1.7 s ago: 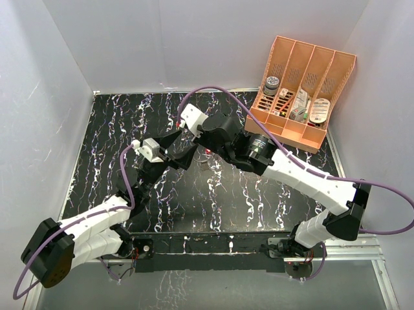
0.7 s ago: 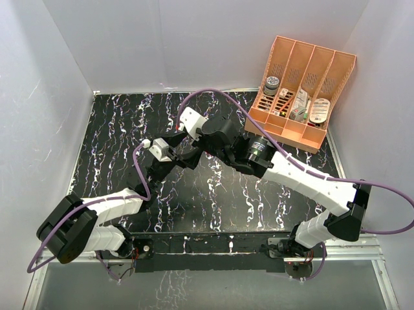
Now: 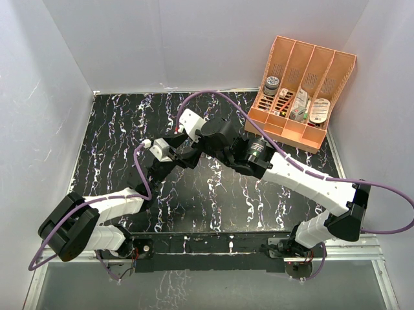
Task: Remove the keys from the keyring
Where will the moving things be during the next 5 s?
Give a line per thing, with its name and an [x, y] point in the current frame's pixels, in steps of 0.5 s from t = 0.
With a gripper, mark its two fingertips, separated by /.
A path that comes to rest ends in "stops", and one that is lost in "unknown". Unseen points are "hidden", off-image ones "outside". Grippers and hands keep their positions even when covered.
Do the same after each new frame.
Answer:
robot's left gripper: [192, 132]/[205, 144] [194, 133]/[206, 145] [191, 131]/[205, 143] [190, 129]/[203, 139] [194, 130]/[201, 136] [188, 129]/[196, 134] [193, 134]/[201, 142] [187, 133]/[199, 144] [180, 131]/[193, 140] stops
robot's right gripper: [203, 138]/[204, 137] [201, 140]/[202, 138] [201, 139]/[202, 138] [199, 138]/[200, 137] [200, 135]/[201, 134] [198, 137]/[199, 136] [198, 137]/[199, 136] [197, 131]/[198, 130] [196, 133]/[196, 132] stops

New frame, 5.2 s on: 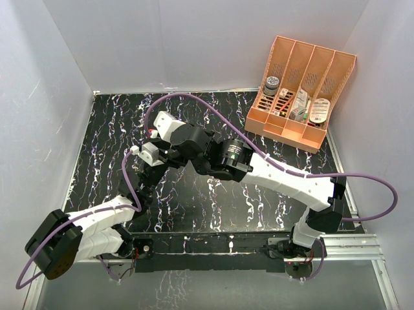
robot's left gripper: [181, 131]/[193, 139] [181, 129]/[194, 138] [183, 127]/[195, 135] [185, 128]/[193, 134] [187, 130]/[194, 134] [187, 130]/[193, 134] [188, 131]/[193, 134] [189, 131]/[191, 133] [188, 132]/[190, 133] [191, 130]/[193, 131] [199, 135]/[200, 137]

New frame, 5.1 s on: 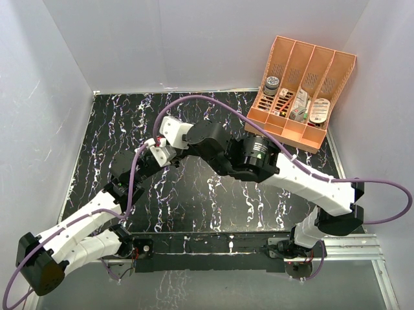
metal keyring with keys: hidden hidden hidden [189, 172] [192, 172] hidden [185, 168] [188, 165] [188, 165] [180, 187] [191, 169]
robot's left gripper: [200, 136]/[201, 138] [201, 149]/[202, 151] [202, 158]/[202, 161] [202, 161]/[202, 164] [199, 161]/[200, 164] [191, 160]/[191, 163] [191, 158]/[191, 161] [190, 154]/[191, 157] [189, 155]/[189, 158] [176, 183]/[177, 186] [189, 167]/[189, 170]
robot's right gripper: [200, 132]/[201, 130] [199, 143]/[200, 141] [199, 151]/[199, 149] [196, 151]/[197, 149] [192, 151]/[192, 149] [189, 150]/[190, 148] [188, 149]/[189, 147] [185, 146]/[186, 144] [183, 148]/[183, 146] [180, 145]/[180, 143] [202, 126]/[203, 125]

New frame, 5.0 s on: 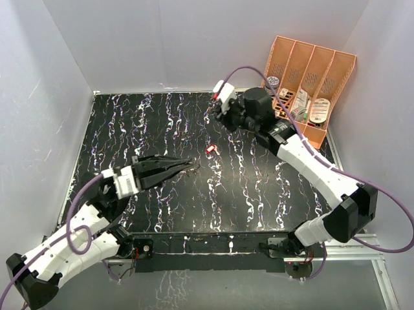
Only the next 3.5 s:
metal keyring with keys: [192, 167] [184, 161] [176, 156] [171, 153] [173, 148] stops
robot's left gripper: [193, 159]/[194, 162] [190, 133]/[191, 134] [176, 131]/[178, 131] [169, 133]/[170, 134] [166, 132]/[170, 132] [155, 129]/[173, 129] [127, 127]/[149, 123] [105, 137]/[130, 129]
robot's right gripper: [213, 118]/[214, 117] [219, 112]/[220, 111] [218, 126]/[219, 125] [215, 119]/[216, 119] [210, 118]/[213, 116] [211, 119]/[216, 116] [228, 110]/[237, 106] [248, 124]/[273, 120]

